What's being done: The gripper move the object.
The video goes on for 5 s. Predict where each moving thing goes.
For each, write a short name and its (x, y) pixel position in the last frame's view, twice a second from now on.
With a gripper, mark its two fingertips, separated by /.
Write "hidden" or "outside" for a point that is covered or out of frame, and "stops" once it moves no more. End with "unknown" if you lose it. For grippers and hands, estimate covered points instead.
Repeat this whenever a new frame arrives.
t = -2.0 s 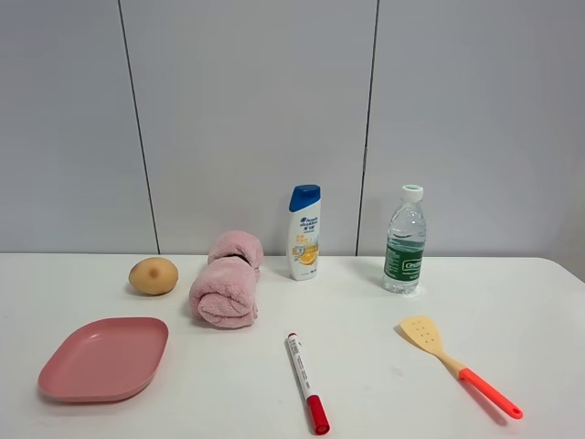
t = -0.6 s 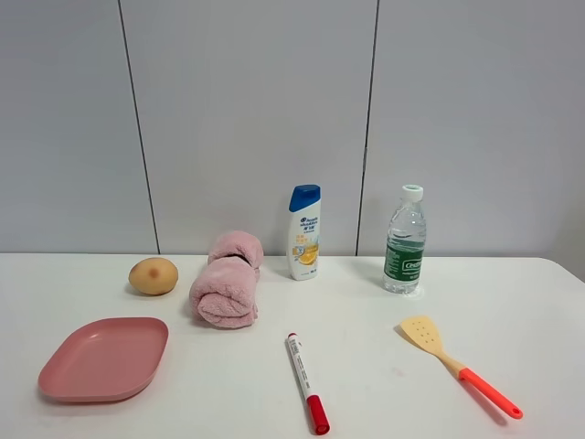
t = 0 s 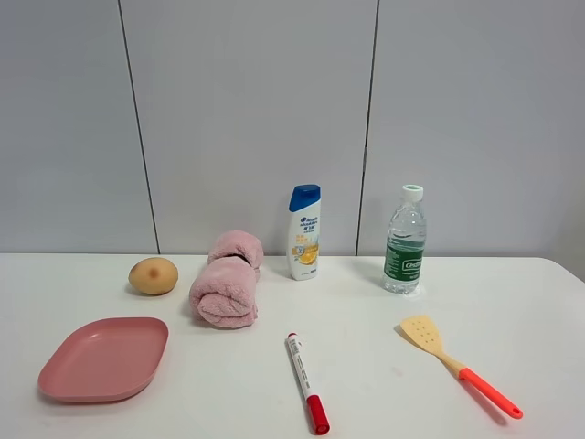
yellow-brown potato: (153, 276) (153, 276) (153, 276) (153, 276) (153, 276) (153, 276) (153, 276) (152, 276) (148, 264) (143, 235) (185, 189)
black robot gripper: outside (1, 180)/(11, 184) (32, 199)/(111, 207) (71, 242)/(140, 251) (97, 238)/(160, 248) (114, 250)/(172, 260) (122, 268)/(176, 279) (128, 275)/(175, 285) (132, 262)/(166, 269) (128, 228)/(152, 235) (167, 179)/(195, 190)

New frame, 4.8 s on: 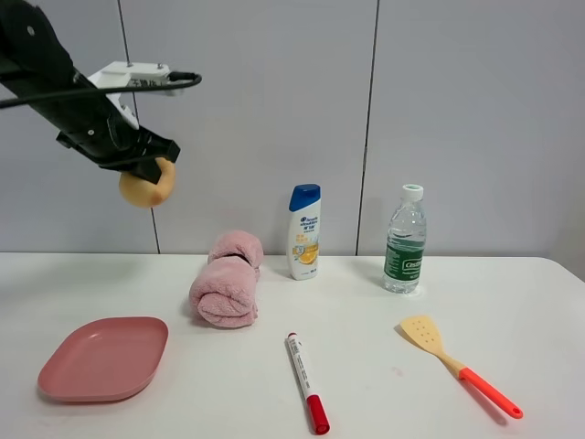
yellow-brown potato: (147, 182) (242, 200) (318, 228) (333, 277) (338, 298) (339, 305) (340, 310) stops
black robot gripper: (129, 173)/(156, 183) (224, 189)/(252, 200) (300, 216)/(328, 226) (316, 267)/(342, 276) (323, 287)/(351, 297) (319, 291)/(367, 309) (316, 272)/(378, 293) (292, 188)/(360, 202) (182, 101)/(252, 107) (73, 91)/(143, 97) outside

